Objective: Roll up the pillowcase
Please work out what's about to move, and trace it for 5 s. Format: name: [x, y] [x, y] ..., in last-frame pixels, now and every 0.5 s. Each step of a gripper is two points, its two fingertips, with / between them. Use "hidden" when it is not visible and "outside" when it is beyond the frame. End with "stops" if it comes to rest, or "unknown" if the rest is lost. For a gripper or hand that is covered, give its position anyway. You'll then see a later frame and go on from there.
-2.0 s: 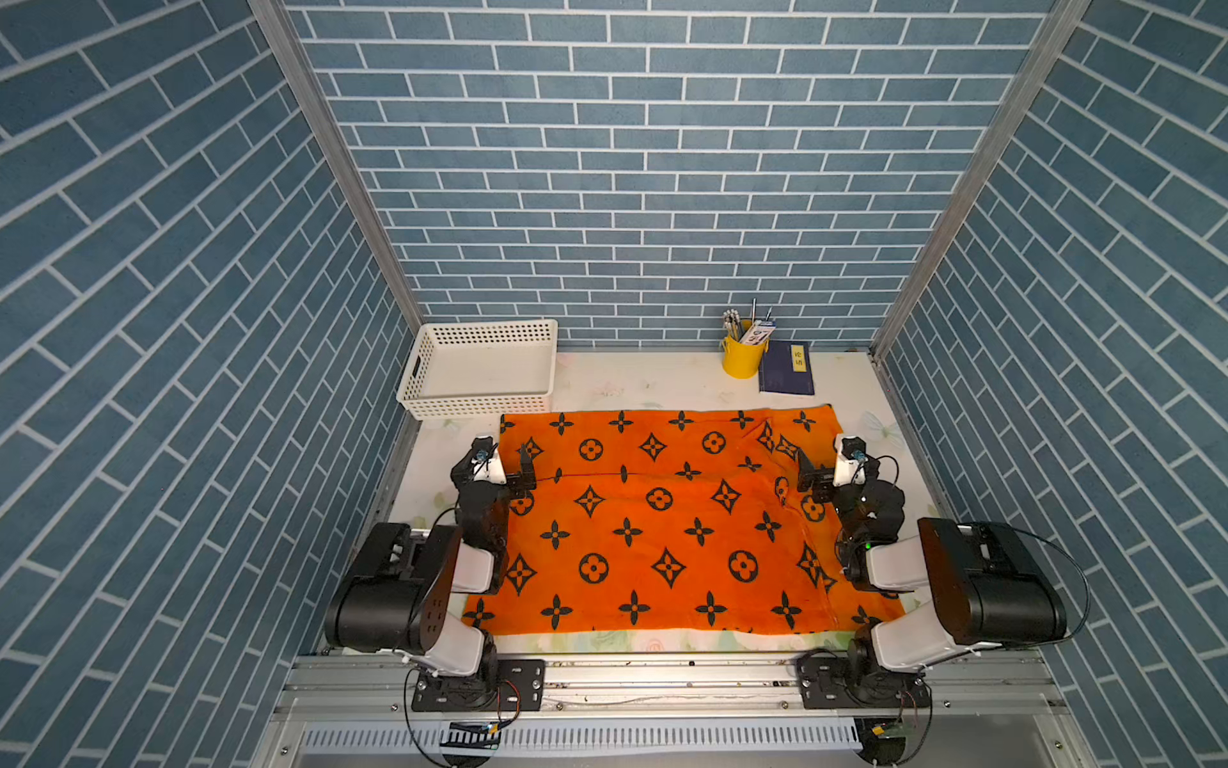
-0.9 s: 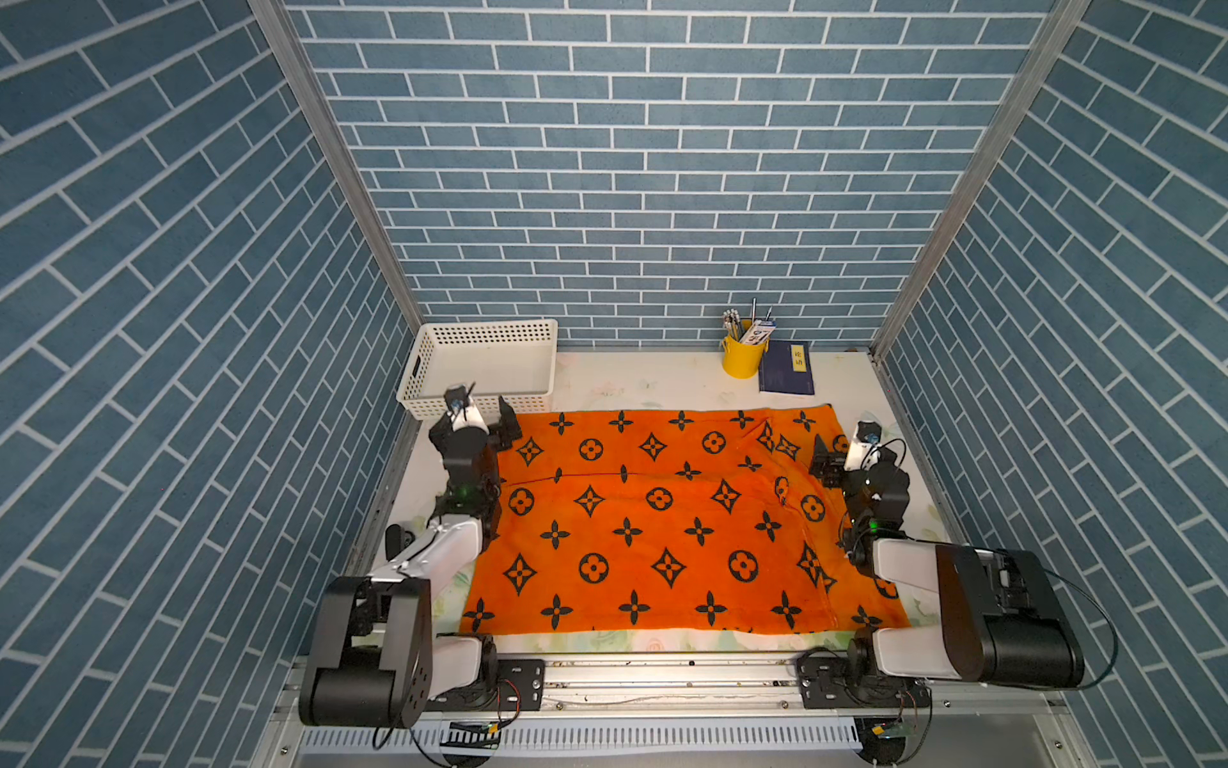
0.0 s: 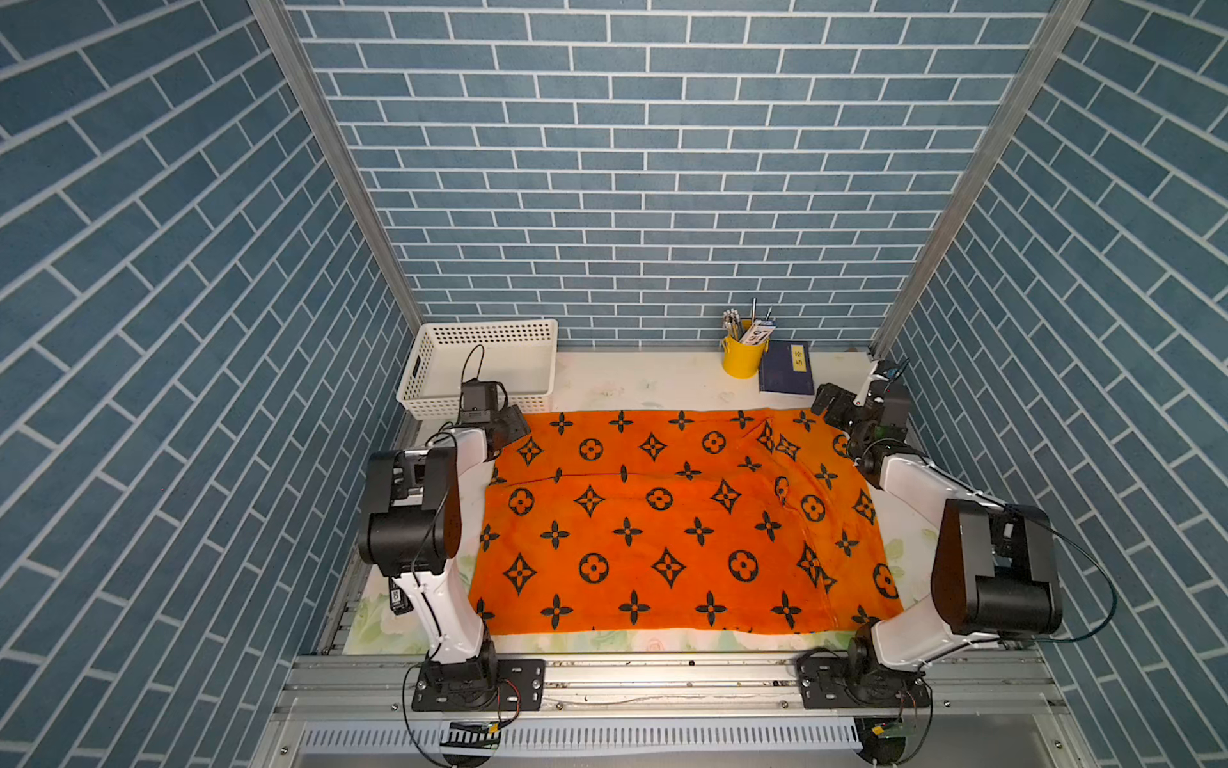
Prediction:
robot's left gripper: [495, 435]/[521, 421] [501, 425]/[525, 413] [499, 423]/[517, 413] [505, 419]/[506, 419] [505, 419]/[506, 418] [503, 414]/[504, 413] [489, 400]/[490, 400] [480, 376]/[481, 376] [480, 392]/[481, 392] [467, 390]/[468, 389] [461, 419]/[462, 418]
robot's right gripper: [822, 388]/[862, 406] [816, 387]/[856, 405] [815, 390]/[853, 407] [822, 384]/[843, 394] [821, 395]/[837, 403] [830, 409]/[830, 409] [837, 399]/[838, 400] [849, 388]/[850, 388] [848, 401]/[848, 402] [856, 408]/[856, 408] [893, 424]/[894, 424]

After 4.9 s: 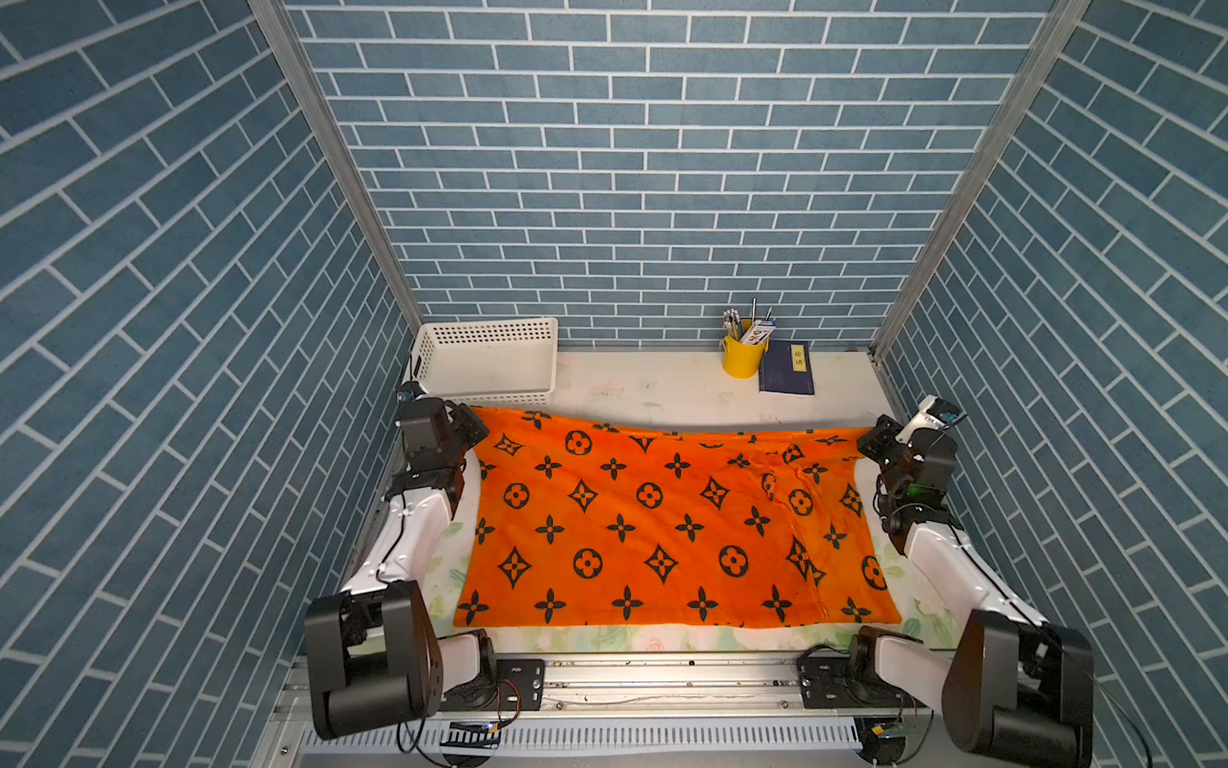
orange patterned pillowcase: [668, 526] [672, 543] [673, 551] [673, 557] [673, 559] [673, 559] [673, 559] [673, 559] [674, 556] [675, 507] [675, 488]
robot's left gripper: [465, 414]/[466, 413] [445, 450]/[446, 449] [433, 493]/[433, 492] [426, 532]/[427, 531] [424, 553]/[425, 552] [426, 557]/[427, 556] [428, 565]/[430, 562] [420, 548]/[439, 509] [488, 524]/[499, 512] [505, 487]/[513, 478] [519, 448]/[531, 438]
robot's right gripper: [884, 419]/[885, 419] [907, 458]/[907, 458] [921, 503]/[922, 504] [925, 539]/[926, 540] [937, 564]/[938, 565] [939, 566]/[939, 567] [941, 573]/[942, 576] [919, 529]/[934, 557] [820, 525]/[836, 538] [804, 459]/[818, 467] [795, 435]/[811, 444]

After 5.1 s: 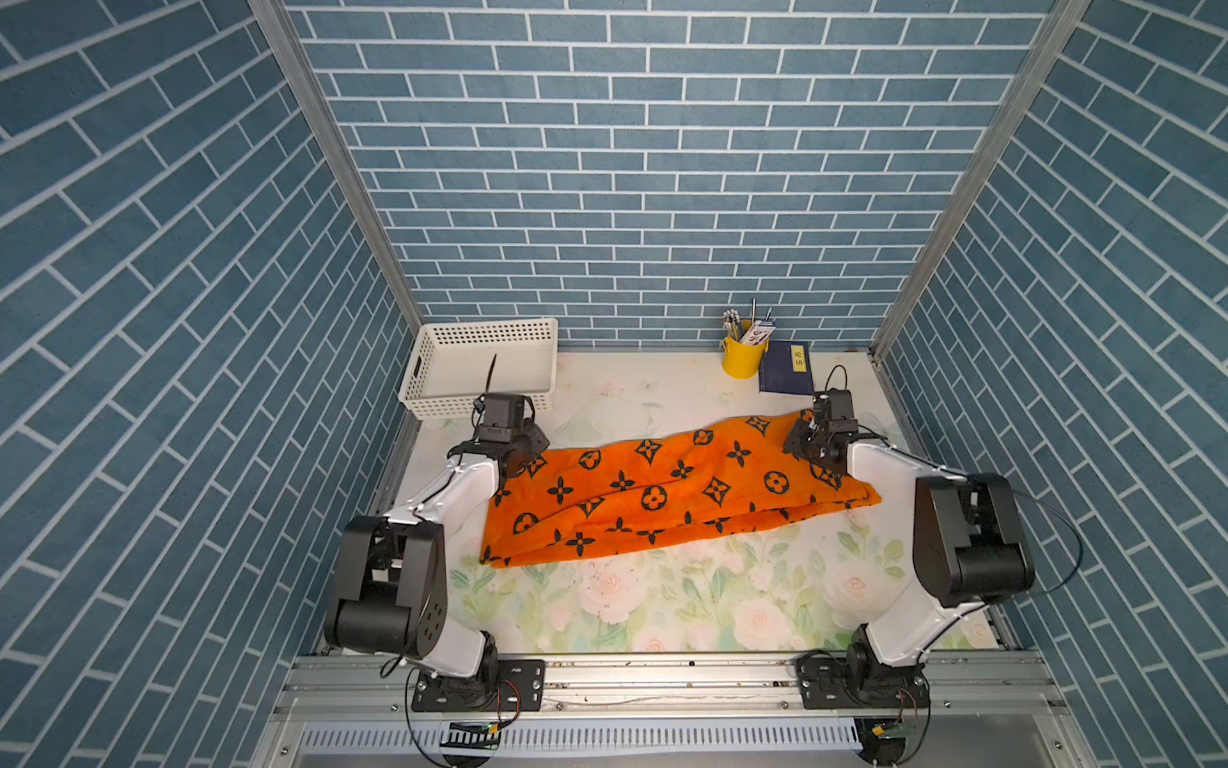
orange patterned pillowcase: [675, 488] [664, 488] [612, 488] [597, 484] [600, 482] [624, 468] [636, 455] stops
robot's left gripper: [526, 447]/[538, 437] [544, 483]/[548, 480] [532, 530]/[536, 526] [532, 494]/[538, 489] [533, 505]/[538, 503] [559, 523]/[563, 520] [569, 499]/[594, 485] [562, 554]/[587, 541] [569, 538]/[570, 538] [542, 533]/[574, 518] [513, 520]/[555, 493]
robot's right gripper: [788, 437]/[804, 446] [765, 466]/[781, 473] [665, 409]/[680, 413] [650, 408]/[673, 409] [616, 463]/[633, 460] [650, 413]/[665, 414] [658, 414]/[682, 413] [665, 462]/[697, 447] [649, 550]/[669, 516] [624, 574]/[630, 546] [615, 560]/[615, 556]

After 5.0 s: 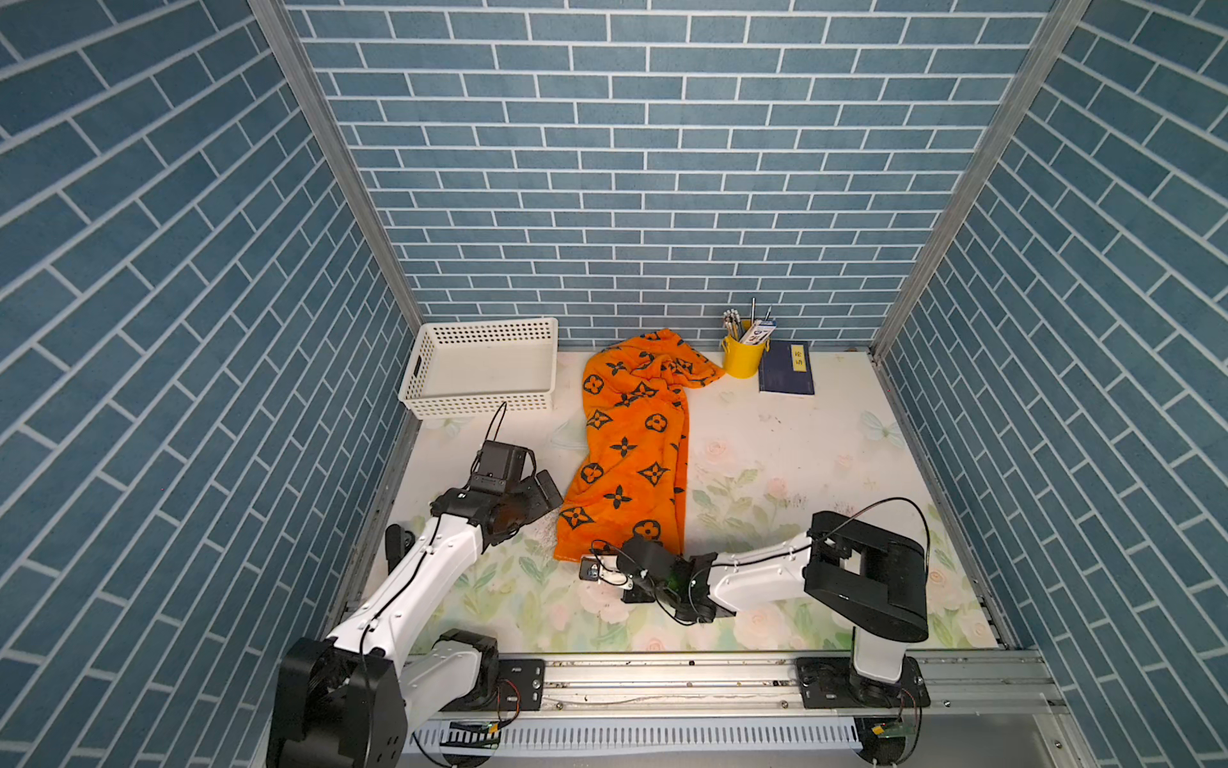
orange patterned pillowcase: [633, 449] [633, 444] [635, 432] stops
robot's left gripper: [513, 520]/[555, 493] [508, 514]/[551, 487] [524, 518]/[556, 501] [567, 515]/[585, 508] [582, 500]/[596, 494] [579, 501]/[593, 496] [579, 499]/[593, 493] [579, 497]/[593, 491] [577, 497]/[591, 492] [576, 496]/[591, 491] [551, 472]/[576, 459]
robot's right gripper: [615, 560]/[615, 557] [614, 530]/[615, 529] [619, 491]/[620, 490] [621, 482]/[622, 481] [626, 498]/[640, 476] [645, 548]/[662, 516] [670, 513]/[689, 486] [678, 500]/[701, 474] [663, 478]/[674, 466] [665, 509]/[684, 486] [637, 530]/[642, 499]

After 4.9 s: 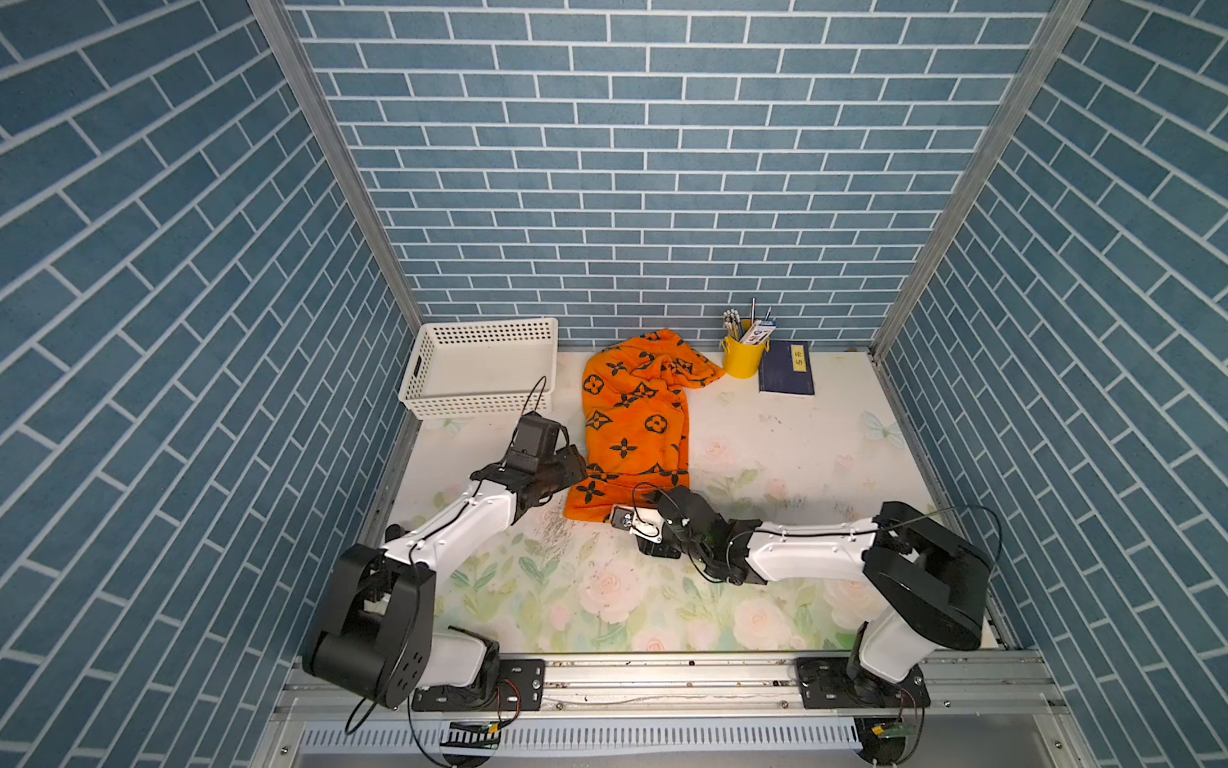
robot's left gripper: [559, 474]/[584, 463] [536, 476]/[560, 462] [530, 475]/[554, 460] [529, 478]/[553, 464] [565, 501]/[580, 495] [588, 497]/[600, 492] [585, 493]/[597, 489] stops
robot's right gripper: [638, 527]/[646, 495] [627, 527]/[628, 503] [618, 517]/[618, 515] [612, 511]/[613, 509] [612, 508]/[612, 507] [614, 504]/[615, 503] [631, 497]/[641, 481] [654, 499]/[658, 492] [657, 494]/[671, 470] [631, 530]/[631, 502] [622, 504]/[622, 494]

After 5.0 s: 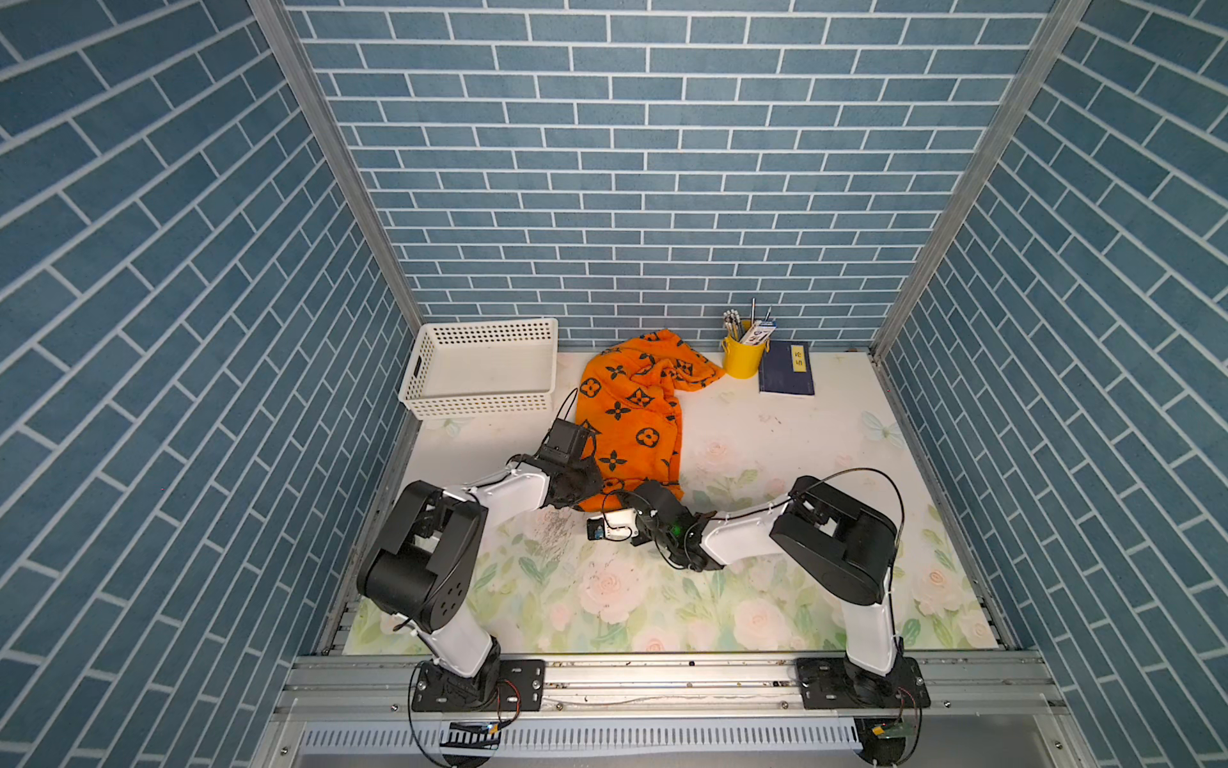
robot's left gripper: [587, 488]/[598, 483] [555, 461]/[585, 443] [525, 466]/[555, 448] [563, 479]/[585, 469] [577, 477]/[593, 469] [577, 477]/[593, 469] [573, 476]/[595, 466] [527, 438]/[558, 419] [534, 480]/[559, 466] [563, 487]/[581, 478] [566, 480]/[584, 471]
robot's right gripper: [622, 505]/[621, 492] [615, 502]/[615, 499] [603, 501]/[604, 498] [603, 489]/[604, 487] [616, 499]/[634, 466] [611, 506]/[620, 466] [613, 490]/[613, 489] [596, 517]/[597, 513] [597, 509]/[599, 507] [601, 501]/[608, 496] [612, 500]/[632, 468]

